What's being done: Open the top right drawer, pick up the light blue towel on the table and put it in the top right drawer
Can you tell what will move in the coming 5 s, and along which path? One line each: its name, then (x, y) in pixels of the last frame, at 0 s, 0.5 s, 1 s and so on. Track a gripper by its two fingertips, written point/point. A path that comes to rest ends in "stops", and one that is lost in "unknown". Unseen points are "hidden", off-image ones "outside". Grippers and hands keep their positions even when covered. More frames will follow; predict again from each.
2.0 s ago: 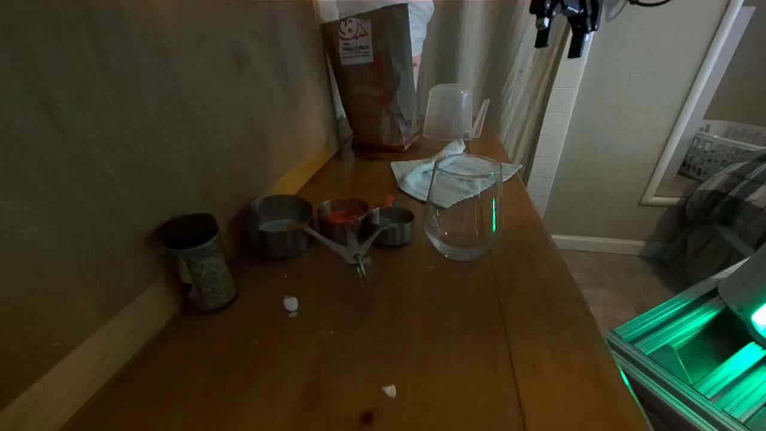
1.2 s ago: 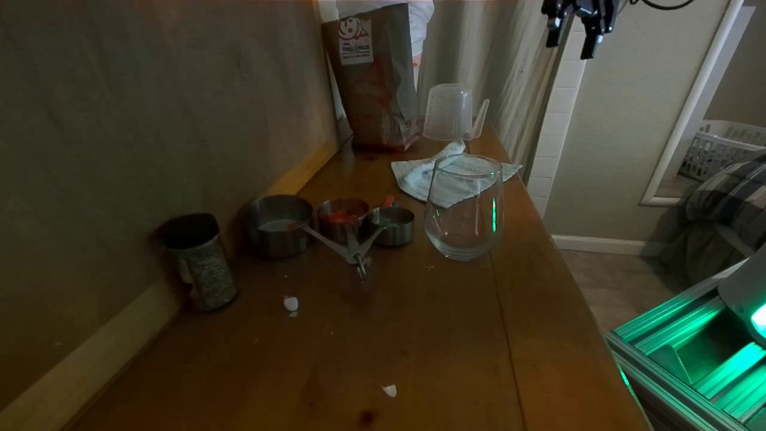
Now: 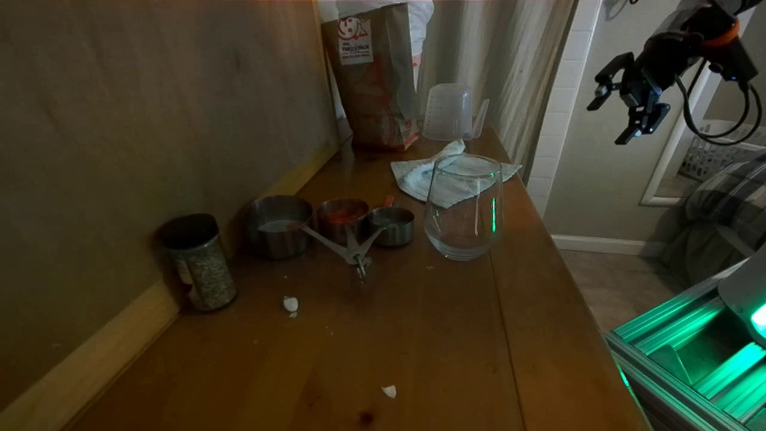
gripper: (622, 144)/(595, 113) (622, 149)/(596, 118) (608, 182)/(586, 148) (581, 202)/(562, 167) (567, 219)/(549, 184) (561, 222)/(545, 187) (550, 236)/(542, 203) (539, 233)/(535, 202) (539, 234)/(535, 202) (522, 232)/(521, 203) (502, 231)/(498, 204)

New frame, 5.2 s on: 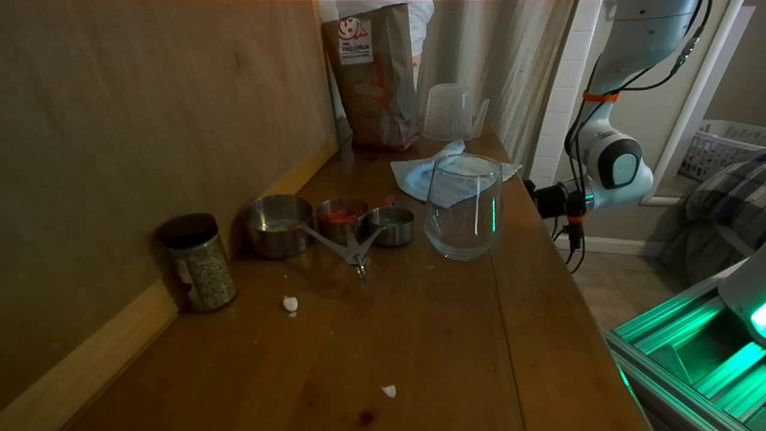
gripper: (496, 231)/(492, 205) (492, 239)/(486, 214) (489, 241)/(483, 216) (485, 239)/(480, 218) (483, 234)/(480, 219) (490, 234)/(487, 219) (514, 235)/(510, 220) (543, 222)/(539, 207) (551, 219)/(545, 194) (553, 213)/(545, 185) (560, 188)/(551, 168)

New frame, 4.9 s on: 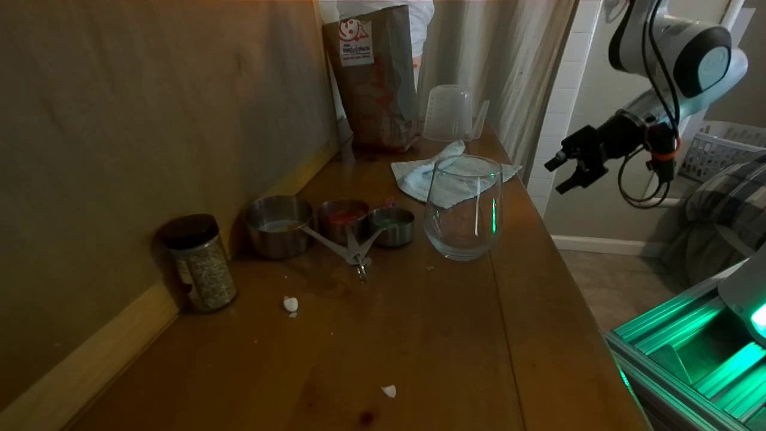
gripper: (559, 192)/(549, 171) (559, 170)/(551, 154) (537, 164)/(536, 154) (510, 151)/(519, 148) (486, 148)/(503, 153) (469, 149)/(486, 160) (459, 148)/(472, 162) (452, 157)/(461, 172) (444, 156)/(449, 167) (446, 158)/(447, 162) (464, 158)/(465, 160)

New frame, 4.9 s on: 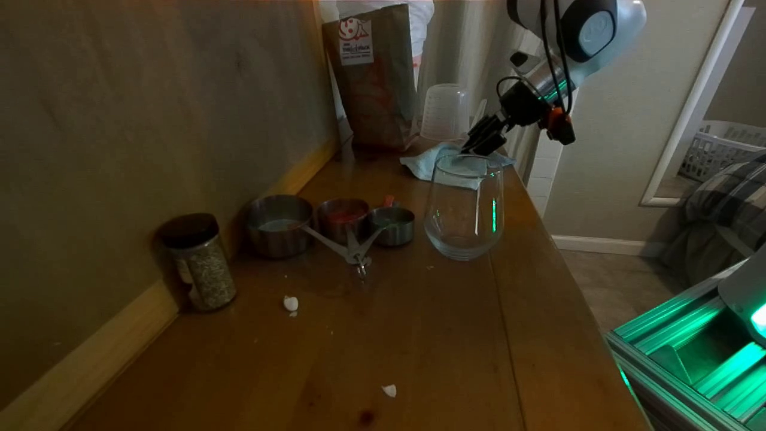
light blue towel: (455, 165) (489, 164) (517, 159) (520, 152) (519, 158) (524, 161) (533, 164) (536, 166) (537, 167) (537, 168) (536, 182)
gripper: (460, 158)/(461, 160) (498, 159)/(499, 161) (514, 151)/(515, 153) (517, 129)/(516, 132) (518, 143)/(517, 146) (515, 158)/(513, 160) (526, 158)/(525, 160) (532, 158)/(532, 160) (526, 153)/(527, 155) (526, 160)/(527, 162) (515, 175)/(516, 177)

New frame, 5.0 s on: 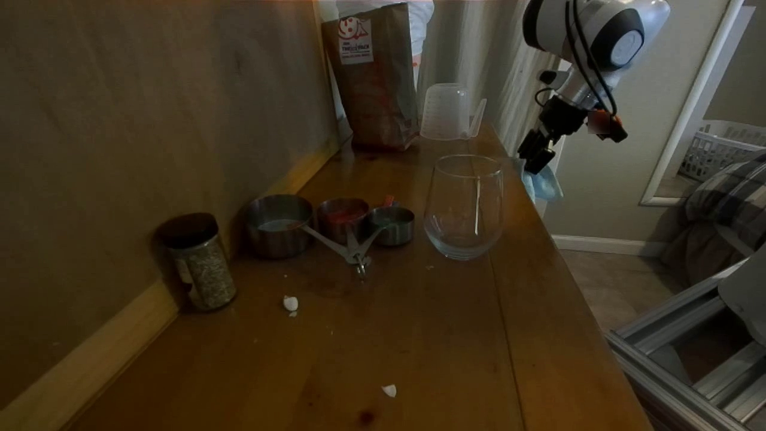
light blue towel: (536, 182) (531, 198) (527, 206) hidden hidden hidden hidden hidden hidden hidden hidden
gripper: (515, 175)/(516, 177) (509, 189)/(510, 191) (500, 200)/(501, 202) (492, 209)/(493, 211) (490, 212)/(495, 218) (492, 205)/(496, 211) (500, 195)/(506, 205) (510, 191)/(516, 202) (533, 180)/(541, 195) (540, 191)/(545, 199) (532, 206)/(532, 206)

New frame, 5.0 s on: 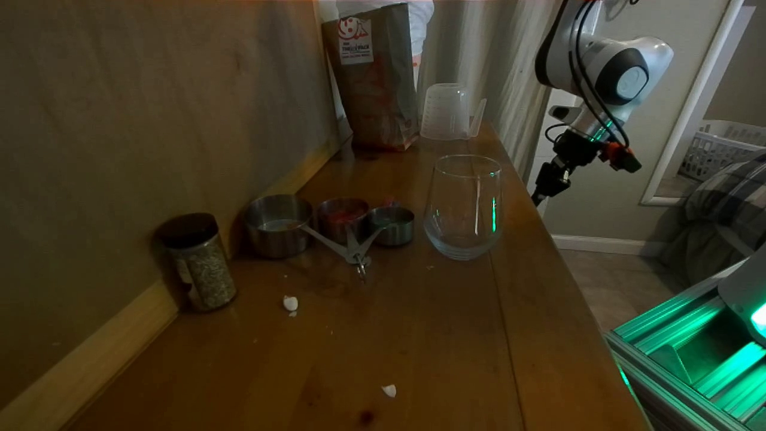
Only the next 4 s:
gripper: (532, 206)/(532, 206) (521, 213)/(521, 213) (511, 213)/(511, 213) (492, 213)/(492, 213) (484, 214)/(485, 214) (499, 217)/(500, 219) (524, 205)/(531, 215) (539, 174)/(553, 188) (531, 142)/(549, 156)

